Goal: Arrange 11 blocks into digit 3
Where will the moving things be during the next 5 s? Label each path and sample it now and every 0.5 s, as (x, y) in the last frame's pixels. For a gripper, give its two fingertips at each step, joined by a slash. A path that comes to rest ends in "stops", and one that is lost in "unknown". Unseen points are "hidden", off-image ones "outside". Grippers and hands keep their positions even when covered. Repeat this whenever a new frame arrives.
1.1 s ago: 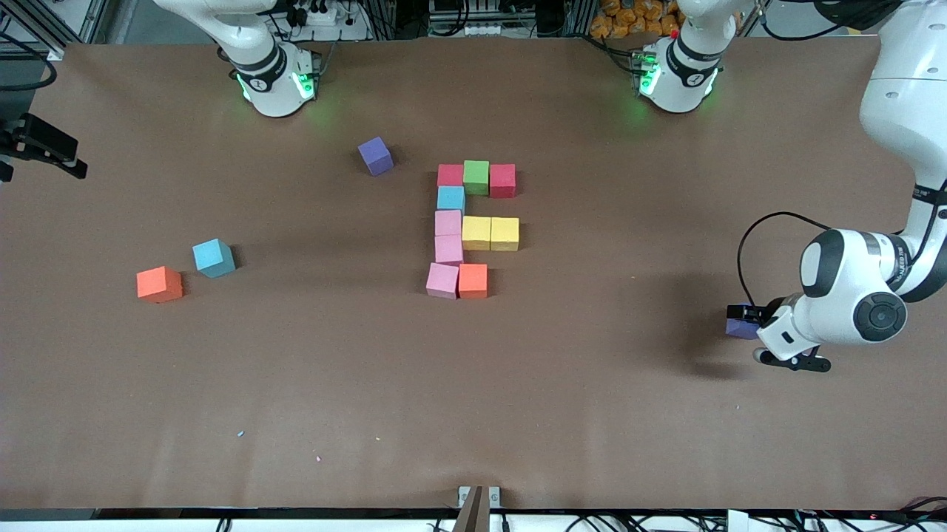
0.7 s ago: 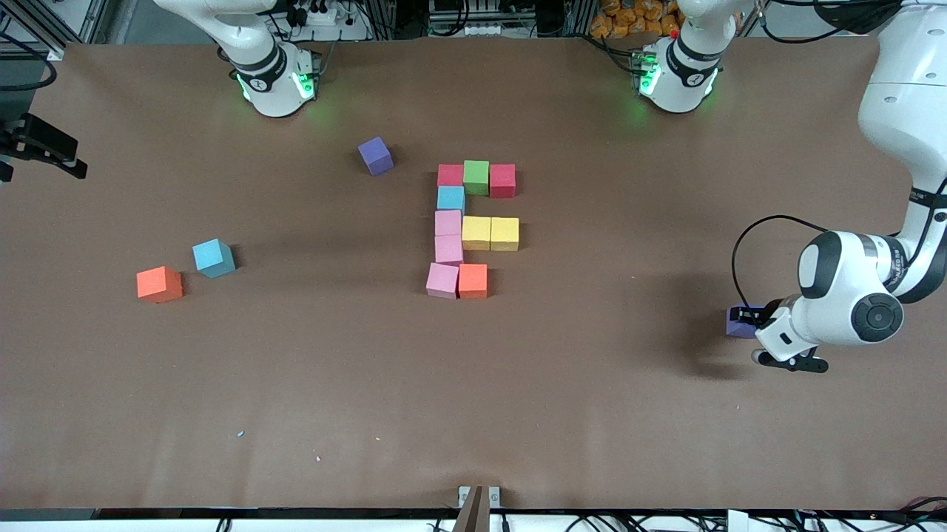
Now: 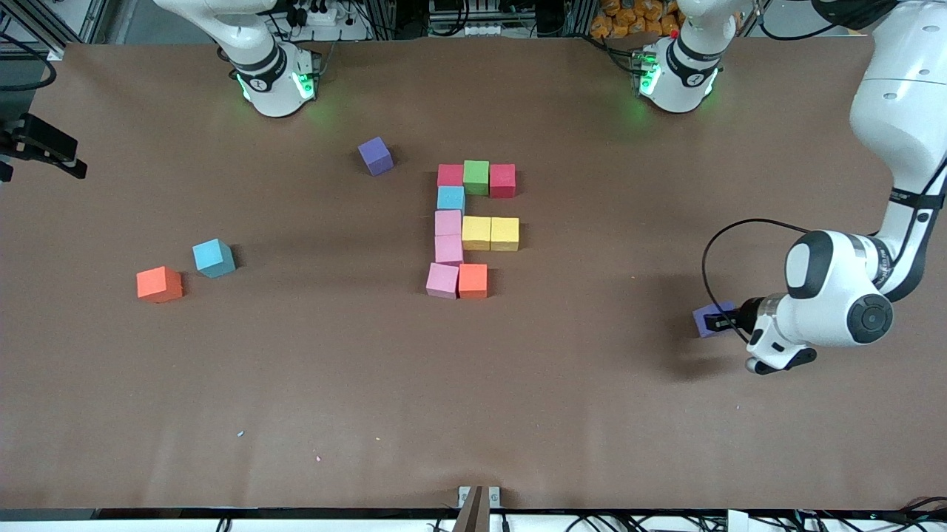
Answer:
purple cube: (713, 321) (659, 314) (606, 304) (566, 303) (542, 298) (524, 292) (516, 287) (509, 283) stops
robot's left gripper: (707, 320)/(727, 314) (655, 319)/(673, 306) (599, 310)/(614, 292) (566, 316)/(572, 293) (533, 310)/(532, 286) (523, 304)/(521, 281) (513, 296)/(511, 274) (508, 292)/(507, 271) stops

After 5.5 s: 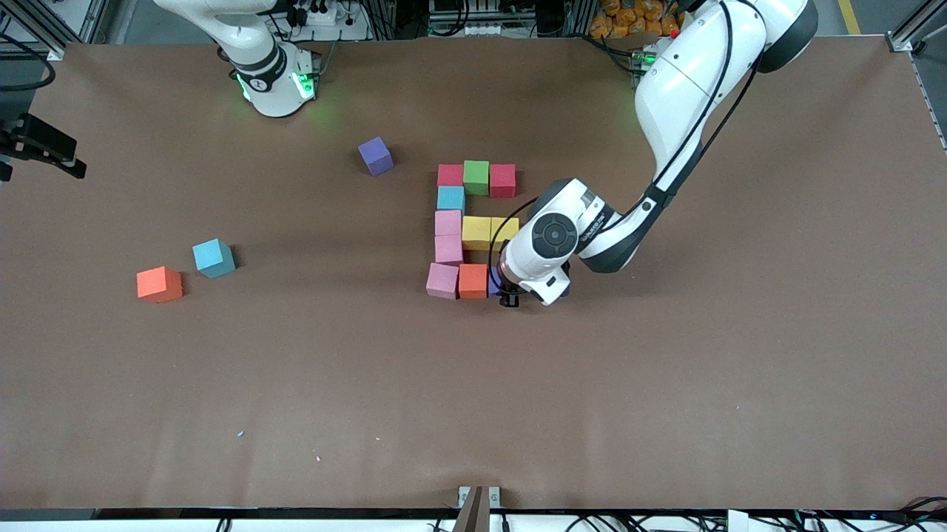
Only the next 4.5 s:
robot's left gripper: (500, 294)/(500, 272) (499, 295)/(499, 270) (498, 302)/(498, 264) (495, 308)/(495, 269) (506, 319)/(508, 277) (536, 327)/(551, 288) (632, 335)/(663, 302) (752, 256)/(805, 244) (786, 175)/(848, 170) (787, 148)/(849, 144)

